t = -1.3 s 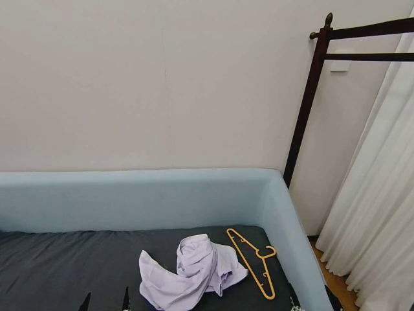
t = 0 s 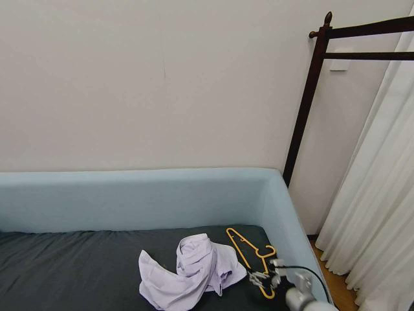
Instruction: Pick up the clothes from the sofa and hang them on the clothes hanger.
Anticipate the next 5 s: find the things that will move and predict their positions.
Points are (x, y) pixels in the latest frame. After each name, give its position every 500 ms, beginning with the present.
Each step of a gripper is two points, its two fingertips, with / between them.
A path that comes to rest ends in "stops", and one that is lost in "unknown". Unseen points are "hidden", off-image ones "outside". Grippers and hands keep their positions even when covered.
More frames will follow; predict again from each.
lavender shirt: (190, 273) (190, 273) (190, 273) (190, 273) (191, 273) (190, 268) (189, 227) (190, 217) (194, 255) (199, 278) (204, 279)
robot's left gripper: outside outside outside outside outside outside outside/(103, 308) outside/(101, 308) outside outside outside
robot's right gripper: (271, 266)/(251, 267) (228, 252)/(210, 256) (215, 261)/(196, 265) (212, 264)/(203, 267) (209, 266)/(209, 266) (206, 237)/(206, 237) (188, 154)/(188, 155) (165, 113)/(165, 113) (217, 178)/(217, 178) (262, 280)/(262, 280) (282, 274)/(274, 277)

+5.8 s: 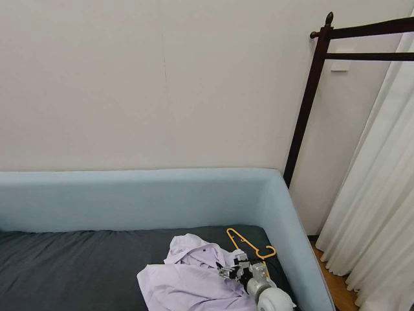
lavender shirt: (204, 279) (204, 279) (204, 279) (204, 279) (203, 275) (206, 269) (212, 263) (211, 262) (209, 263) stops
robot's left gripper: outside outside outside outside outside (89, 289)/(121, 284) (152, 264)/(175, 271) (181, 253)/(202, 261) (196, 262)/(217, 270) (195, 262)/(211, 267) (193, 260)/(201, 262)
robot's right gripper: (237, 257)/(219, 261) (231, 260)/(214, 264) (228, 267)/(217, 269) (226, 268)/(224, 268) (226, 250)/(226, 250) (230, 220)/(230, 220) (242, 198)/(242, 198) (245, 197)/(245, 197) (245, 198)/(244, 198) (244, 202)/(244, 202) (244, 203)/(244, 203)

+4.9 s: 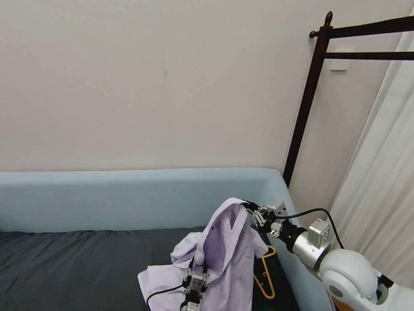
lavender shirt: (208, 264) (207, 264) (204, 249) (198, 208) (197, 173) (197, 183) (192, 203) (193, 239) (195, 257) (196, 262) (198, 268)
robot's left gripper: (193, 260)/(204, 263) (191, 262)/(191, 262) (168, 227)/(168, 227) (147, 136)/(147, 136) (159, 129)/(159, 129) (141, 123)/(141, 123) (128, 122)/(128, 122) (141, 165)/(142, 165) (158, 210)/(158, 211) (158, 223)/(159, 223) (163, 224)/(163, 224)
robot's right gripper: (244, 202)/(244, 202) (244, 204)/(243, 204) (252, 191)/(252, 191) (252, 129)/(252, 129) (242, 120)/(242, 120) (245, 120)/(245, 120) (256, 115)/(256, 115) (243, 170)/(243, 170) (234, 213)/(234, 213) (227, 226)/(227, 227) (232, 230)/(226, 232)

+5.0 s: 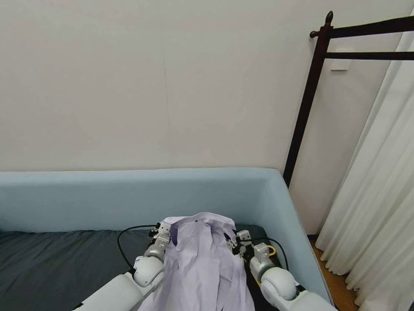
orange clothes hanger: (254, 262) (254, 262) (254, 262) (254, 262) (257, 255) (260, 243) (264, 231) (250, 249) (219, 260) (209, 253) (214, 249)
robot's right gripper: (232, 230)/(226, 232) (268, 253)/(252, 255) (278, 264)/(261, 265) (272, 269)/(264, 270) (268, 272)/(268, 272) (270, 243)/(269, 243) (278, 229)/(277, 229) (281, 259)/(280, 259) (246, 263)/(245, 264) (227, 261)/(227, 262) (242, 254)/(241, 254)

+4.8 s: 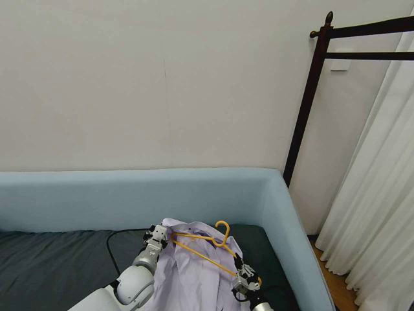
lavender shirt: (193, 270) (191, 271) (188, 270) (186, 267) (186, 265) (187, 262) (183, 262) stops
orange clothes hanger: (215, 251) (211, 244) (202, 234) (197, 228) (194, 223) (196, 217) (186, 217) (187, 215) (189, 215) (187, 216) (184, 218)
robot's left gripper: (162, 225)/(162, 225) (173, 230)/(173, 230) (181, 233)/(181, 233) (190, 230)/(190, 230) (186, 239)/(189, 240) (173, 231)/(188, 239) (151, 195)/(163, 215) (156, 193)/(162, 212) (162, 208)/(165, 226) (165, 213)/(167, 221) (167, 220)/(167, 221)
robot's right gripper: (237, 256)/(236, 256) (233, 249)/(232, 250) (222, 234)/(221, 235) (213, 223)/(213, 223) (213, 219)/(212, 220) (220, 215)/(220, 215) (204, 214)/(204, 215) (208, 213)/(208, 214) (208, 211)/(208, 212) (208, 212)/(208, 212) (205, 213)/(205, 214)

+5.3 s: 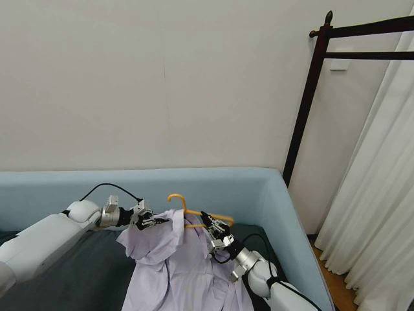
lavender shirt: (182, 263) (180, 261) (181, 261) (182, 261) (182, 261) (182, 261) (182, 261) (177, 259) (185, 257) (188, 254) (187, 252)
orange clothes hanger: (183, 218) (180, 209) (183, 207) (185, 207) (187, 208) (187, 207) (186, 206) (182, 205) (180, 208) (176, 213) (174, 211)
robot's left gripper: (166, 219)/(166, 220) (165, 216)/(165, 217) (168, 215)/(168, 216) (170, 216)/(170, 216) (171, 216)/(171, 217) (171, 216)/(171, 217) (170, 215)/(170, 215) (165, 214)/(166, 215) (162, 217)/(162, 218) (159, 221)/(159, 222) (154, 220)/(154, 221)
robot's right gripper: (204, 213)/(203, 215) (220, 220)/(211, 230) (237, 253)/(224, 269) (230, 243)/(215, 255) (227, 242)/(210, 252) (224, 243)/(211, 248) (219, 248)/(217, 249) (225, 233)/(225, 233) (232, 210)/(232, 210) (233, 193)/(233, 193) (226, 183)/(226, 183)

